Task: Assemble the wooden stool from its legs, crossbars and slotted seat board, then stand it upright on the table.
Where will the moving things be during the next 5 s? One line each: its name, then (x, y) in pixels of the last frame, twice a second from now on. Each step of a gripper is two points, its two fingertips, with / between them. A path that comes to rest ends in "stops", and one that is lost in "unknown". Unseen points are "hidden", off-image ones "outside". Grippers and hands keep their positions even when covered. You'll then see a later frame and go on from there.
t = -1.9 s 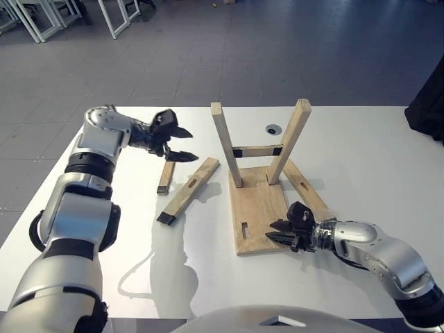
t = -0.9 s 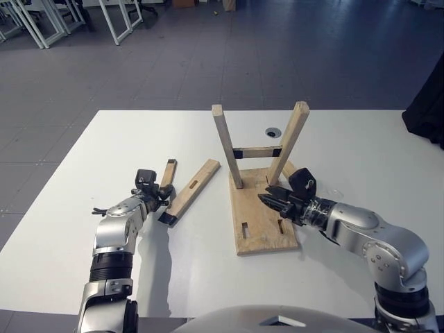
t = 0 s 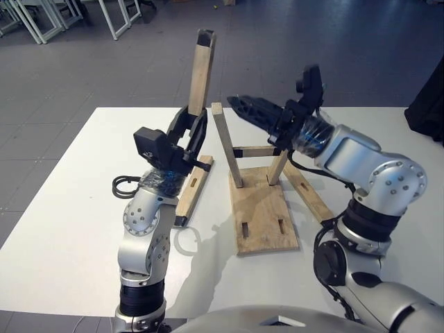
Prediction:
short wooden crossbar with black ends: (200, 85) (233, 94) (261, 118) (289, 143) (316, 169) (311, 172) (316, 173) (321, 171) (331, 166) (331, 166) (327, 159)
slotted wooden leg: (307, 191) (307, 191) (307, 191) (307, 191) (307, 191) (307, 192) (311, 193) (314, 191) (325, 189) (325, 189) (317, 183)
left gripper: (188, 106)/(205, 109) (217, 114)/(235, 120) (205, 124)/(225, 129) (186, 135)/(209, 138) (166, 145)/(194, 146) (166, 147)/(194, 148) (168, 148)/(195, 150) (170, 151)/(196, 153) (170, 151)/(196, 152) (172, 152)/(198, 153) (177, 157)/(201, 156)
right gripper: (227, 99)/(237, 96) (220, 61)/(232, 57) (247, 83)/(260, 79) (279, 114)/(292, 110) (311, 146)/(324, 142) (306, 148)/(319, 145) (311, 152)/(324, 151) (318, 146)/(334, 144) (329, 119)/(351, 116) (330, 125)/(353, 123) (326, 168)/(358, 164)

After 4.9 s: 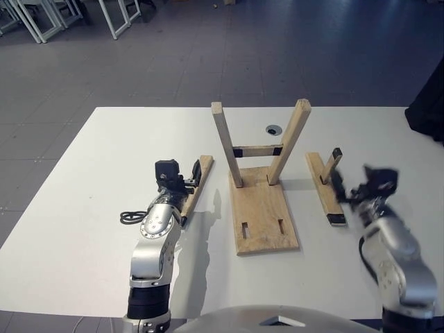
short wooden crossbar with black ends: (331, 166) (311, 131) (292, 95) (272, 69) (252, 85) (251, 140) (254, 189) (257, 205) (273, 206) (273, 188) (274, 186)
slotted wooden leg: (325, 189) (286, 158) (247, 127) (211, 107) (189, 128) (199, 160) (208, 198) (210, 206) (229, 200) (232, 185) (234, 183)
wooden stool seat with two legs: (263, 187) (263, 187) (263, 187) (263, 187) (263, 187) (263, 187) (262, 188) (263, 188) (270, 181) (266, 169) (266, 167)
left gripper: (173, 160)/(198, 159) (192, 147)/(212, 146) (211, 135)/(226, 133) (227, 127)/(235, 125) (237, 137)/(226, 139) (226, 162)/(233, 174) (231, 195)/(237, 213) (234, 204)/(236, 224) (250, 200)/(250, 219) (250, 185)/(252, 203) (226, 186)/(229, 209)
right gripper: (332, 169)/(365, 165) (303, 165)/(329, 158) (274, 161)/(293, 150) (250, 161)/(261, 147) (241, 177)/(250, 161) (272, 213)/(284, 197) (278, 242)/(289, 222) (275, 246)/(285, 226) (270, 241)/(282, 222) (270, 230)/(284, 214) (271, 225)/(286, 211)

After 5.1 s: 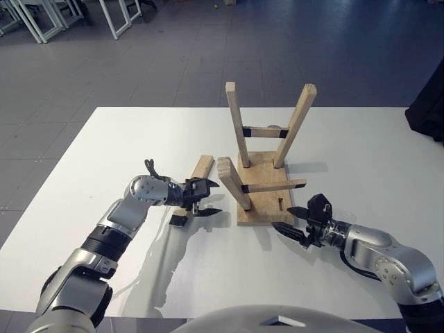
short wooden crossbar with black ends: (274, 186) (274, 186) (274, 186) (274, 186) (274, 186) (275, 186) (275, 186) (275, 186) (274, 186) (277, 188) (265, 178)
slotted wooden leg: (192, 191) (193, 190) (193, 179) (205, 137) (253, 87) (279, 78) (345, 75) (357, 118) (333, 176) (328, 185) (309, 176)
slotted wooden leg: (234, 182) (234, 182) (234, 182) (234, 182) (234, 182) (235, 182) (234, 182) (234, 182) (233, 182) (236, 184) (225, 169)
left gripper: (220, 186)/(223, 210) (181, 181)/(201, 187) (181, 191)/(199, 193) (188, 159)/(205, 161) (218, 131)/(230, 138) (232, 113)/(235, 123) (228, 116)/(232, 130) (202, 141)/(217, 150) (179, 164)/(202, 167) stops
right gripper: (271, 223)/(287, 210) (271, 223)/(289, 211) (278, 199)/(298, 190) (289, 124)/(310, 122) (252, 77)/(259, 83) (250, 69)/(254, 76) (321, 64)/(326, 73) (334, 117)/(337, 113) (307, 188)/(307, 168) (303, 198)/(302, 178) (285, 188)/(287, 170)

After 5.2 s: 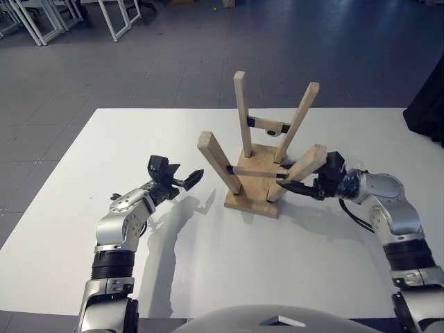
short wooden crossbar with black ends: (258, 173) (258, 151) (261, 148) (261, 148) (260, 148) (260, 148) (258, 150) (254, 154) (258, 159) (268, 171) (270, 177)
slotted wooden leg: (299, 172) (291, 156) (294, 154) (294, 154) (293, 153) (292, 152) (290, 153) (287, 157) (292, 163) (307, 171) (311, 174)
slotted wooden leg: (219, 162) (225, 136) (230, 132) (229, 131) (229, 130) (229, 129) (226, 131) (221, 136) (225, 142) (232, 156) (232, 164)
wooden stool seat with two legs: (264, 157) (273, 143) (277, 142) (277, 142) (277, 143) (278, 143) (277, 145) (274, 147) (276, 150) (277, 157) (275, 161)
left gripper: (180, 164)/(204, 170) (203, 152)/(224, 156) (255, 121)/(273, 127) (261, 108)/(277, 115) (262, 124)/(273, 134) (263, 139)/(268, 154) (265, 148)/(267, 165) (267, 147)/(269, 166) (243, 149)/(249, 171) (163, 102)/(183, 115) (160, 116)/(183, 122)
right gripper: (275, 182)/(280, 165) (270, 161)/(278, 148) (273, 159)/(282, 146) (273, 158)/(281, 146) (271, 158)/(281, 147) (270, 158)/(280, 147) (268, 161)/(278, 149) (265, 168)/(274, 153) (271, 173)/(278, 157) (285, 182)/(288, 166) (290, 187)/(291, 170)

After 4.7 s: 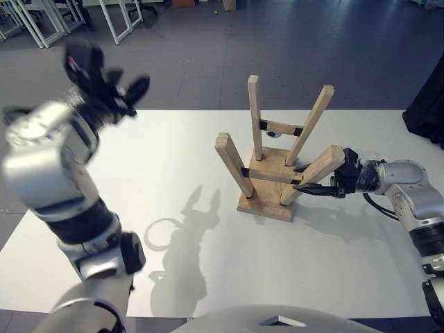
short wooden crossbar with black ends: (272, 177) (269, 176) (270, 177) (270, 179) (255, 173) (255, 168) (262, 170) (262, 170) (240, 171) (210, 172) (210, 172)
slotted wooden leg: (314, 174) (310, 174) (311, 174) (312, 175) (295, 167) (295, 160) (303, 162) (303, 162) (274, 174) (235, 189) (235, 189)
slotted wooden leg: (234, 164) (231, 163) (232, 165) (232, 168) (218, 164) (217, 161) (226, 162) (226, 162) (209, 156) (187, 149) (187, 149)
wooden stool seat with two legs: (276, 161) (274, 161) (273, 161) (271, 161) (259, 156) (255, 152) (260, 153) (260, 153) (257, 160) (252, 169) (252, 169)
left gripper: (122, 69)/(148, 76) (186, 147)/(205, 152) (217, 165)/(234, 168) (217, 143)/(234, 146) (208, 162)/(224, 168) (208, 172)/(224, 176) (211, 174)/(227, 178) (211, 177)/(227, 180) (189, 176)/(206, 178) (159, 172)/(177, 178) (180, 162)/(197, 193)
right gripper: (292, 187)/(293, 170) (289, 186)/(290, 169) (290, 187)/(291, 170) (291, 188)/(291, 171) (274, 189)/(277, 170) (289, 177)/(296, 155) (319, 127)/(328, 110) (320, 49)/(334, 45) (292, 68)/(309, 60) (264, 138)/(283, 119) (310, 154)/(328, 143)

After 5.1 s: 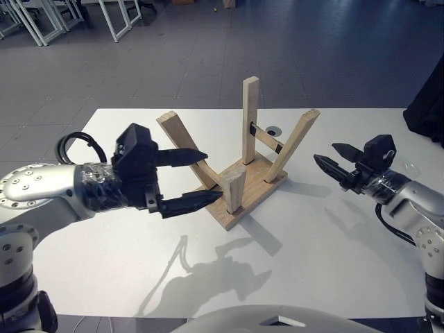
short wooden crossbar with black ends: (210, 172) (210, 172) (206, 165) (200, 158) (202, 154) (200, 165) (197, 181) (203, 170) (203, 170) (206, 167) (207, 166)
slotted wooden leg: (235, 189) (235, 189) (223, 184) (202, 181) (198, 177) (190, 182) (182, 183) (192, 154) (192, 154) (199, 154) (201, 154)
slotted wooden leg: (187, 149) (187, 149) (190, 142) (193, 137) (198, 133) (201, 147) (202, 173) (207, 182) (207, 182) (211, 181) (212, 181)
wooden stool seat with two legs: (252, 169) (252, 169) (257, 169) (258, 174) (258, 173) (258, 190) (257, 208) (253, 185) (253, 185) (259, 181) (260, 181)
left gripper: (208, 156)/(223, 193) (231, 170)/(249, 197) (219, 177)/(227, 192) (195, 174)/(199, 187) (191, 168)/(195, 182) (182, 170)/(186, 183) (170, 167)/(175, 177) (179, 141)/(182, 144) (170, 178)/(174, 195) (193, 199)/(199, 222) (210, 203)/(217, 230)
right gripper: (314, 155)/(332, 144) (325, 144)/(344, 133) (340, 170)/(351, 154) (330, 187)/(333, 169) (305, 177)/(310, 162) (294, 172)/(300, 161) (298, 173)/(302, 165) (289, 157)/(291, 152) (315, 194)/(322, 173) (304, 215)/(308, 184) (292, 213)/(298, 181)

